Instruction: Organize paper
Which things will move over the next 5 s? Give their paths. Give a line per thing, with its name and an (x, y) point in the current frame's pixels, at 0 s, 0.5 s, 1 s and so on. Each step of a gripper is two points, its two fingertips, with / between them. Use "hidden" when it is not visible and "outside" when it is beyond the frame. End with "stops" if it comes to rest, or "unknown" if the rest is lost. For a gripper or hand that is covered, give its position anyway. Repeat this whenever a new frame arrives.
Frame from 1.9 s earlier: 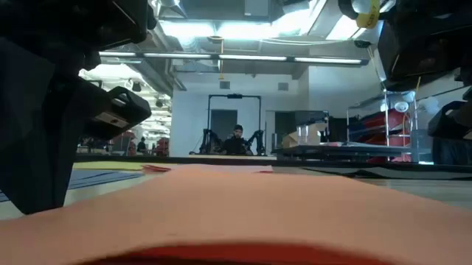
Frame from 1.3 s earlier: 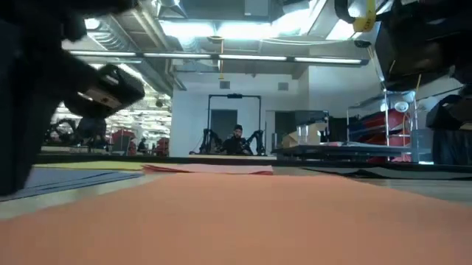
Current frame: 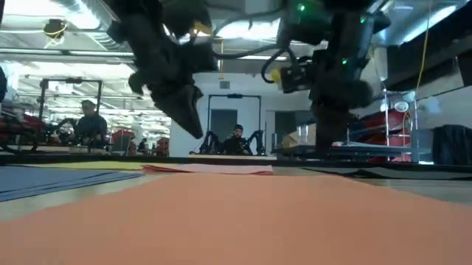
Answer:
left gripper: (198, 138)/(201, 135) (204, 160)/(207, 159) (204, 167)/(208, 165) (202, 169)/(206, 167) (201, 172)/(205, 169) (197, 173)/(201, 170) (194, 174)/(198, 172) (202, 166)/(206, 165) (193, 170)/(198, 169) stops
right gripper: (323, 157)/(319, 156) (313, 160)/(309, 160) (311, 166)/(307, 165) (311, 171)/(306, 170) (310, 177)/(305, 176) stops

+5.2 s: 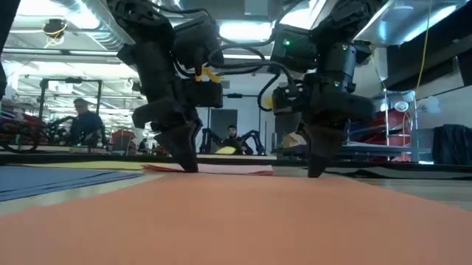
orange paper stack: (246, 213) (246, 213) (247, 214) (247, 215) (247, 215) (247, 215) (247, 215) (247, 215) (249, 215) (270, 216) (341, 215)
left gripper: (190, 172)/(196, 172) (188, 174)/(194, 173) (187, 174)/(193, 173) (185, 174)/(192, 174) (183, 174)/(189, 173) (177, 169)/(182, 168) (182, 144)/(187, 142) (189, 91)/(193, 87) (181, 58)/(184, 52) (181, 64)/(183, 59) (181, 65)/(183, 59)
right gripper: (315, 177)/(310, 177) (322, 179)/(315, 178) (324, 179)/(317, 178) (326, 179)/(319, 179) (328, 180)/(321, 179) (323, 175)/(317, 174) (297, 147)/(292, 145) (270, 125)/(264, 121) (274, 173)/(267, 169) (308, 199)/(299, 196) (372, 199)/(362, 197)

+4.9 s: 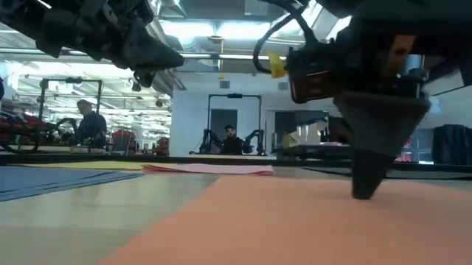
orange paper stack: (333, 216) (373, 211) (413, 207) (437, 205) stops
pink paper stack: (212, 169) (212, 169) (212, 169) (212, 169) (212, 169) (212, 169) (212, 169) (214, 169) (220, 169) (224, 169) (224, 169)
left gripper: (181, 64)/(183, 59) (180, 66)/(182, 61) (180, 69)/(182, 63) (168, 93)/(171, 89) (149, 133)/(152, 130) (147, 149)/(150, 147) (151, 163)/(154, 161) (153, 166)/(157, 165) (159, 166)/(163, 165) (160, 159)/(163, 158) (147, 143)/(151, 141)
right gripper: (364, 199)/(355, 197) (403, 196)/(393, 194) (441, 193)/(431, 190) (427, 165)/(419, 163) (344, 130)/(340, 129) (298, 142)/(295, 140) (288, 153)/(284, 151) (293, 159)/(290, 158) (302, 164)/(298, 163) (315, 165)/(311, 164) (348, 166)/(343, 165)

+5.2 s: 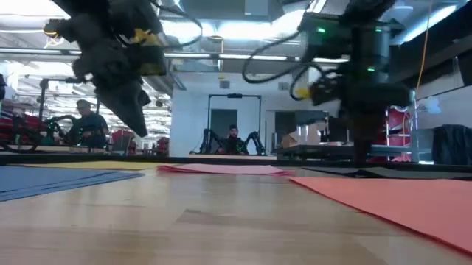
left gripper: (142, 137)/(146, 135) (139, 137)/(143, 134) (138, 137)/(143, 135) (138, 138)/(142, 135) (173, 129)/(177, 127) (236, 128)/(239, 125) (272, 137)/(275, 135) (290, 143)/(293, 141) (299, 149)/(302, 147) (301, 157)/(304, 155) (301, 164)/(304, 162)
right gripper: (361, 166)/(356, 166) (371, 176)/(366, 175) (367, 177)/(362, 176) (356, 170)/(351, 169) (360, 152)/(355, 150) (376, 139)/(372, 138) (390, 143)/(387, 142) (399, 154)/(395, 153) (404, 158)/(400, 158) (408, 158)/(404, 158) (411, 158)/(407, 158)

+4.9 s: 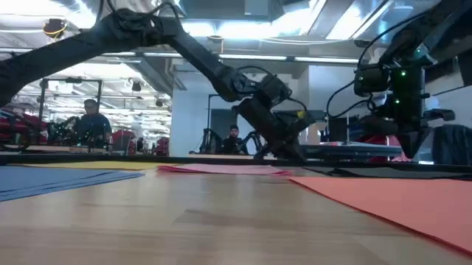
left gripper: (302, 163)/(305, 162) (298, 165)/(301, 163) (294, 135)/(298, 134) (277, 124)/(281, 122) (286, 107)/(289, 105) (294, 90)/(297, 87) (283, 107)/(286, 104) (276, 115)/(279, 112) (282, 144)/(286, 141) (288, 160)/(292, 158) (292, 159)/(296, 157)
right gripper: (412, 158)/(408, 158) (409, 158)/(406, 158) (398, 145)/(395, 144) (393, 141)/(389, 139) (385, 154)/(381, 153) (376, 168)/(372, 167) (370, 171)/(366, 170) (363, 163)/(359, 162) (383, 159)/(379, 158) (398, 157)/(395, 156) (407, 160)/(403, 159)

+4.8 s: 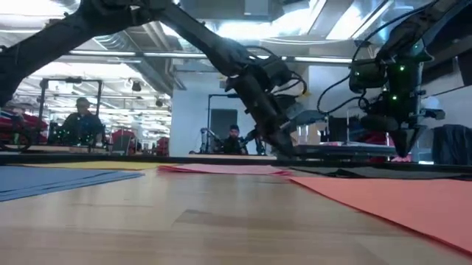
left gripper: (291, 158)/(295, 156) (293, 160)/(296, 157) (295, 167)/(298, 165) (297, 170)/(300, 168) (297, 171)/(301, 168) (297, 171)/(301, 169) (296, 166)/(300, 164) (305, 145)/(309, 143) (318, 108)/(322, 104) (301, 76)/(304, 71) (263, 59)/(265, 54)
right gripper: (404, 158)/(400, 157) (411, 163)/(408, 163) (409, 166)/(405, 166) (407, 170)/(403, 169) (404, 172)/(400, 171) (407, 173)/(403, 172) (406, 167)/(403, 166) (390, 148)/(386, 146) (373, 127)/(370, 124) (365, 115)/(362, 113) (358, 108)/(355, 106)

